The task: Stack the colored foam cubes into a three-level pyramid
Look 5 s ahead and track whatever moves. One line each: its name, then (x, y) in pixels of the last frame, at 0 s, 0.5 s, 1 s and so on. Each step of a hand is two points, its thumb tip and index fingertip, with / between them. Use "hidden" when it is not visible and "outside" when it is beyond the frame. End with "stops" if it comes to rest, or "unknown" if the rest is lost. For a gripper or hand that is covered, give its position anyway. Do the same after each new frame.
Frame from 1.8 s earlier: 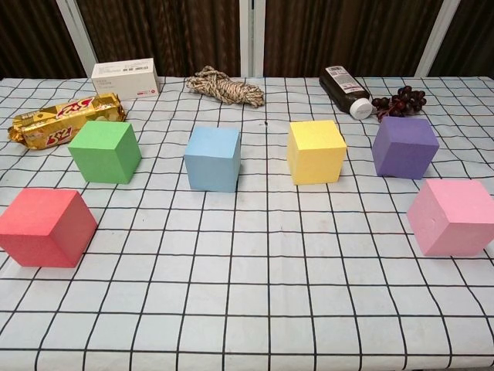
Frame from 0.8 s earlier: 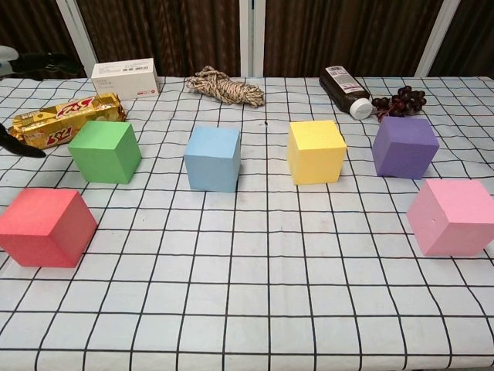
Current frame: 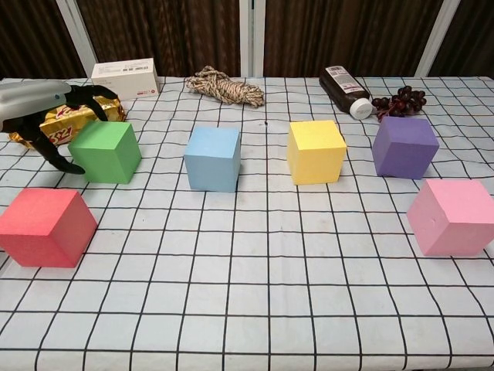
green foam cube: (105, 151) (121, 141) (151, 153) (165, 155) (170, 156) stops
left robot hand: (83, 172)/(117, 97) (108, 151)/(130, 83) (140, 162)/(157, 99) (154, 165)/(171, 101) (161, 166)/(178, 102) (159, 168)/(178, 103) (162, 170)/(180, 105) (164, 171)/(183, 105) (165, 171)/(185, 98) (171, 173)/(192, 97) (175, 173)/(195, 97)

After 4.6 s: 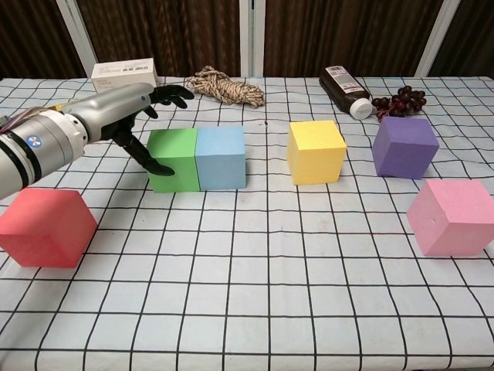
yellow foam cube: (316, 151) (316, 151) (316, 151) (316, 151) (316, 151) (316, 151) (316, 151) (311, 144) (296, 148) (279, 153) (269, 154)
left robot hand: (173, 173)/(193, 97) (175, 173)/(195, 97) (156, 166)/(178, 87) (79, 145)/(101, 58) outside outside outside outside outside outside outside
right robot hand: outside outside outside (486, 136)/(464, 31) (408, 142)/(376, 56) (349, 161)/(306, 88) (332, 170)/(291, 100) (318, 158)/(281, 85) (299, 158)/(262, 84) (281, 163)/(243, 90) (270, 163)/(235, 91)

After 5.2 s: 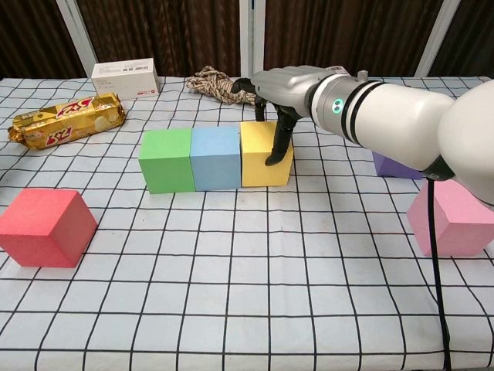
pink foam cube: (454, 217) (454, 217) (454, 217) (454, 217) (454, 217) (454, 217) (454, 217) (454, 217) (454, 217) (450, 198) (429, 104)
right robot hand: (267, 163)/(232, 92) (265, 165)/(230, 94) (263, 167)/(228, 97) (262, 164)/(226, 94) (307, 114)/(272, 32) (408, 122)/(377, 45) (419, 141)/(388, 67) (457, 161)/(400, 79) (492, 218)/(420, 135) (480, 219)/(414, 133) (457, 123)/(429, 29)

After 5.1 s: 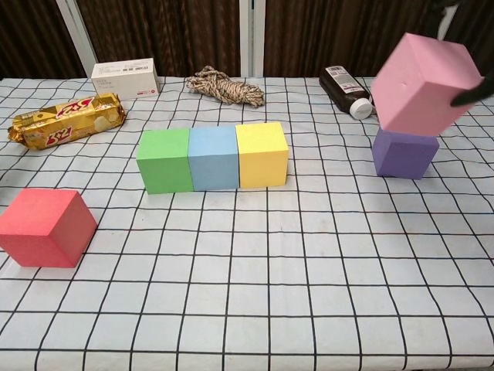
pink foam cube: (425, 85) (301, 83) (245, 95) (241, 104) (238, 110) (235, 111) (233, 112) (231, 116) stops
right robot hand: (452, 104)/(432, 8) (321, 91)/(273, 10) (258, 98)/(203, 30) (252, 108)/(200, 44) (248, 114)/(199, 51) (244, 116)/(197, 53) (243, 117)/(197, 54) (240, 120)/(196, 58) (237, 122)/(192, 61) stops

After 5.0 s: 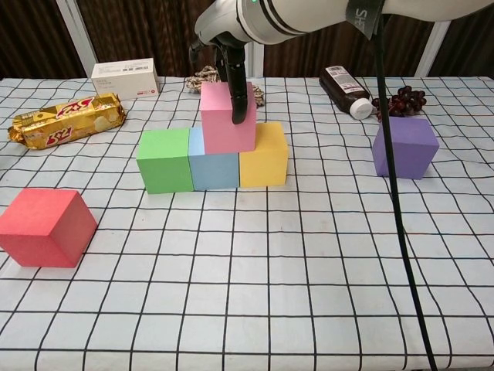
red foam cube: (46, 227) (46, 227) (46, 227) (46, 227) (46, 227) (46, 226) (46, 223) (27, 160) (78, 120) (119, 115) (147, 114)
left robot hand: outside outside outside outside (0, 247)/(37, 155) (10, 246)/(45, 153) (27, 244)/(57, 151) (10, 180)/(28, 97) (65, 137)/(76, 59) (110, 129)/(114, 58) (142, 126)/(137, 61)
right robot hand: (237, 122)/(192, 62) (236, 124)/(192, 63) (237, 122)/(193, 60) (242, 81)/(202, 9) (296, 48)/(262, 0) (332, 48)/(303, 0) (361, 49)/(337, 0) (438, 51)/(421, 0) outside outside outside

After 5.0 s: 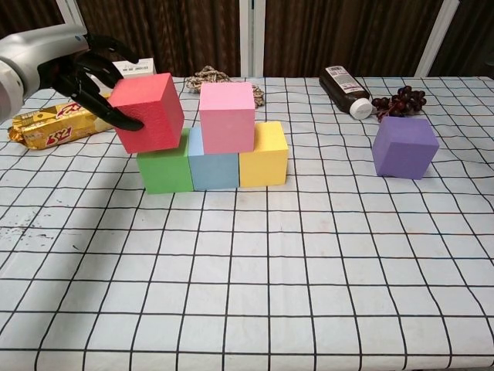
red foam cube: (147, 114) (158, 116) (165, 117) (166, 119) (167, 119) (168, 118) (167, 122) stops
left robot hand: (142, 126)/(137, 61) (154, 130)/(150, 63) (161, 129)/(155, 64) (162, 132)/(157, 66) (163, 131)/(158, 66) (164, 131)/(158, 66) (161, 127)/(155, 53) (76, 120)/(77, 39) outside outside outside
right robot hand: outside outside outside outside outside outside outside (412, 55)/(393, 0) (232, 97)/(195, 2) (188, 131)/(158, 45) (175, 131)/(149, 45)

